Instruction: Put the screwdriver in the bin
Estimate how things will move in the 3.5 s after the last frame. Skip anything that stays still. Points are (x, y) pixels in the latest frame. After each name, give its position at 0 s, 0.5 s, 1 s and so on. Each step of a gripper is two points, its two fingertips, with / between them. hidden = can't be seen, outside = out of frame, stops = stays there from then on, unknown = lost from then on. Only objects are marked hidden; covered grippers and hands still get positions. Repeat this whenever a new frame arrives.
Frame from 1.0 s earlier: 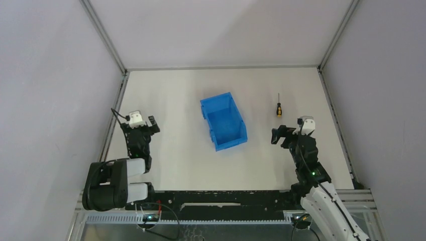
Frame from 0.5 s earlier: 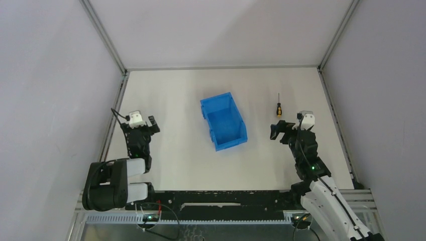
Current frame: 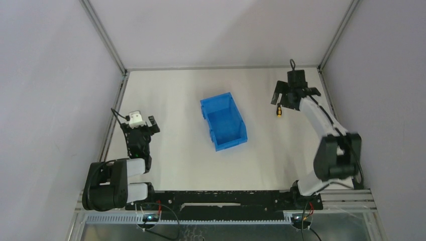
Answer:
black and yellow screwdriver: (279, 107) (279, 106) (280, 106) (285, 84) (237, 88) (224, 108) (225, 124) (226, 127)
right gripper: (272, 104)/(290, 109) (271, 113)/(286, 116) (277, 113)/(282, 115) (281, 94)/(286, 95) (236, 102)/(241, 102) (223, 117)/(229, 116) (224, 131)/(230, 130) (220, 127)/(232, 125)

